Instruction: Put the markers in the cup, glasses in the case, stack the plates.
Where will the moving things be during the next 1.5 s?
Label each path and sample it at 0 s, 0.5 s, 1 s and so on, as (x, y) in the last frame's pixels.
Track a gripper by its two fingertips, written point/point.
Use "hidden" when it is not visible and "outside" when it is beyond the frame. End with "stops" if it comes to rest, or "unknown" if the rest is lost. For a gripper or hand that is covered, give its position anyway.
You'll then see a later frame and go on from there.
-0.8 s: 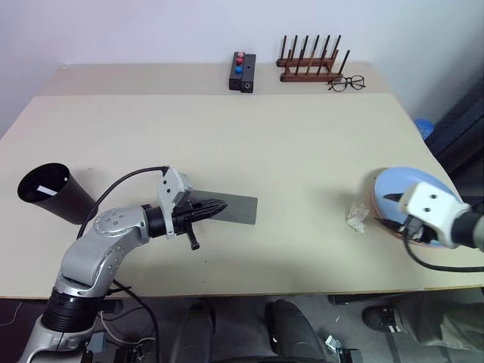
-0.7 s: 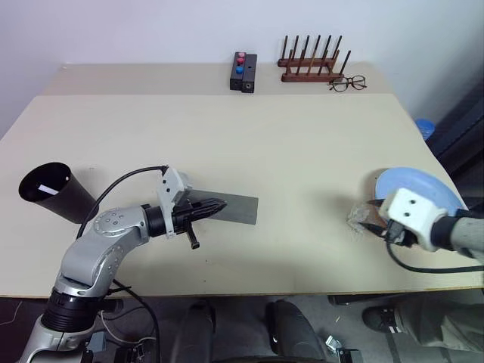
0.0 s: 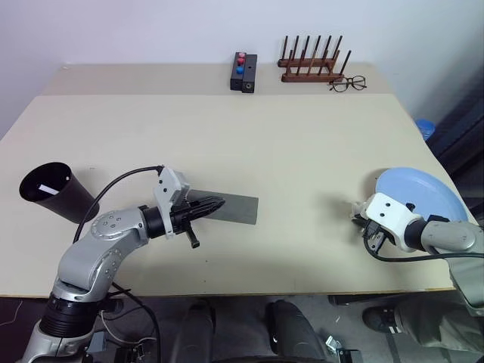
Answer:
crumpled white paper: (359, 215) (385, 180) (403, 205) (403, 205)
left gripper: (225, 200)/(224, 199) (224, 196)/(223, 194) (224, 190)/(222, 188) (179, 188)/(177, 186)
right gripper: (351, 219)/(356, 211) (374, 184)/(382, 174) (390, 197)/(405, 178) (330, 188)/(341, 166)

